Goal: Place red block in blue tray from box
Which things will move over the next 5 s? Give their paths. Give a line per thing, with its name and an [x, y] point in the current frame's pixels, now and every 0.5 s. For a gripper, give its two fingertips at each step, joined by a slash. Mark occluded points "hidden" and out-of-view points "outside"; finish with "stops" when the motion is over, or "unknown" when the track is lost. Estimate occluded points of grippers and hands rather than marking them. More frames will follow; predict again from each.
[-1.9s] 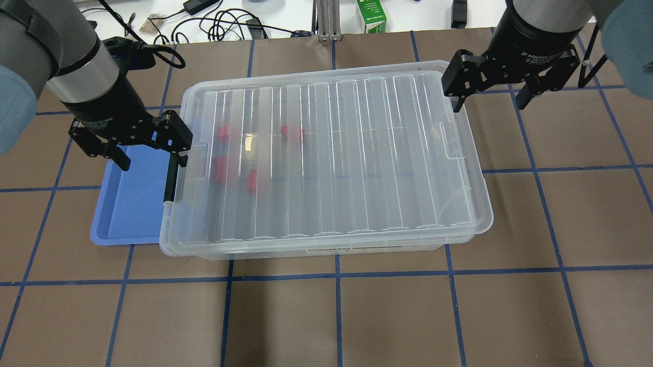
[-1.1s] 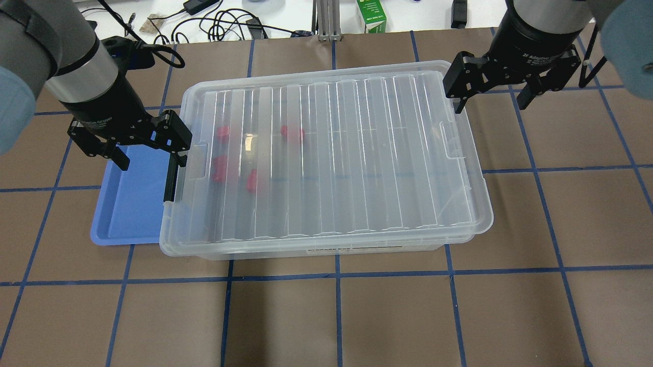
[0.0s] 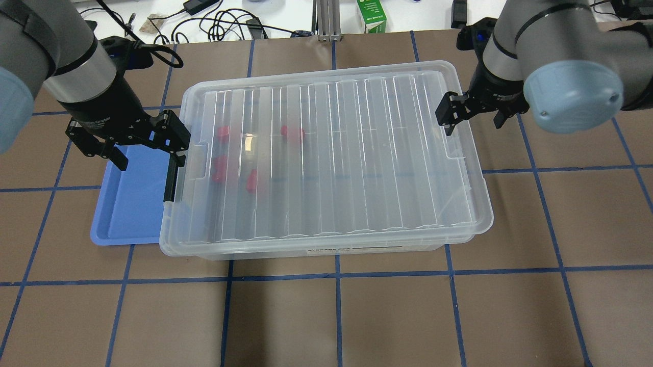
clear plastic box lid: [323, 154] [324, 154] [327, 154] [356, 152] [383, 151] [399, 152] [411, 152] [423, 151] [435, 151] stops
robot's left gripper: [129, 166]/[181, 162] [129, 166]/[181, 163] [128, 167]/[181, 163] [129, 167]/[181, 163] [129, 166]/[181, 162] [127, 149]/[179, 144] [141, 144]/[190, 138] [167, 138]/[208, 135] [189, 145]/[225, 144] [209, 163]/[239, 163] [229, 178]/[256, 178]
robot's right gripper: [450, 130]/[496, 124] [448, 138]/[491, 132] [461, 135]/[503, 130] [490, 131]/[532, 126] [517, 129]/[560, 125] [540, 131]/[584, 126] [556, 132]/[601, 126] [572, 134]/[617, 128] [574, 131]/[620, 125] [596, 106]/[647, 99] [614, 98]/outside

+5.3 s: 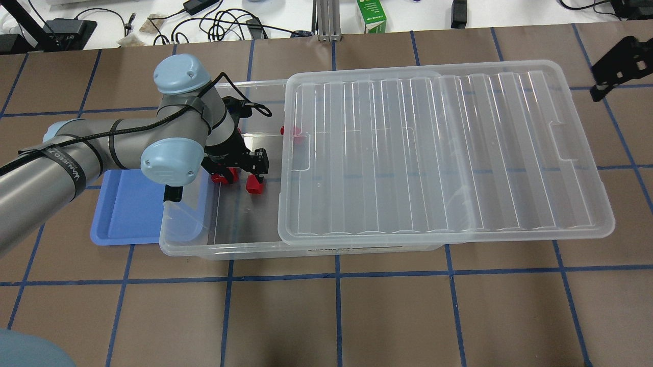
red block: [254, 181] [254, 181] [254, 181] [251, 180] [242, 160] [214, 137] [144, 131] [121, 147] [130, 173] [139, 180] [144, 184]
robot's left gripper: [235, 182]/[262, 181] [240, 185]/[266, 185] [245, 186]/[266, 186] [250, 183]/[263, 182] [242, 162]/[256, 162] [214, 141]/[229, 140] [138, 129]/[154, 128] [111, 154]/[125, 153] [132, 178]/[144, 177] [141, 185]/[153, 185] [145, 189]/[157, 188]
robot's right gripper: [585, 95]/[646, 92] [485, 98]/[544, 99] [455, 100]/[511, 101] [454, 101]/[510, 101] [455, 101]/[511, 101] [456, 100]/[512, 100] [457, 99]/[514, 100] [495, 86]/[553, 84] [595, 84]/outside outside [619, 156]/outside

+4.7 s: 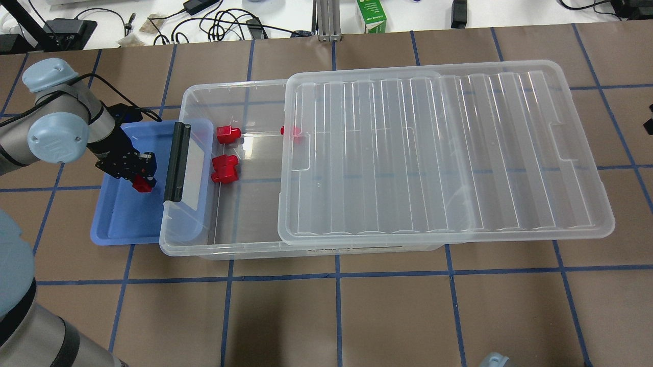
clear plastic box lid: [436, 151] [436, 151] [436, 151] [420, 151] [400, 150] [349, 153] [333, 153] [328, 154] stops
robot's left gripper: [143, 187]/[155, 186] [145, 189]/[157, 189] [137, 186]/[159, 185] [116, 166]/[150, 164] [93, 127]/[136, 126] [120, 130]/[170, 129] [144, 141]/[195, 140] [143, 147]/[194, 147] [139, 149]/[190, 148] stops
robot's right gripper: [644, 136]/outside [609, 161]/outside [596, 161]/[640, 159] [574, 157]/[618, 154] [538, 150]/[581, 148] [501, 148]/[544, 146] [484, 146]/[527, 143] [480, 146]/[522, 143] [485, 132]/[530, 128] [510, 106]/[564, 102] [468, 109]/[525, 107]

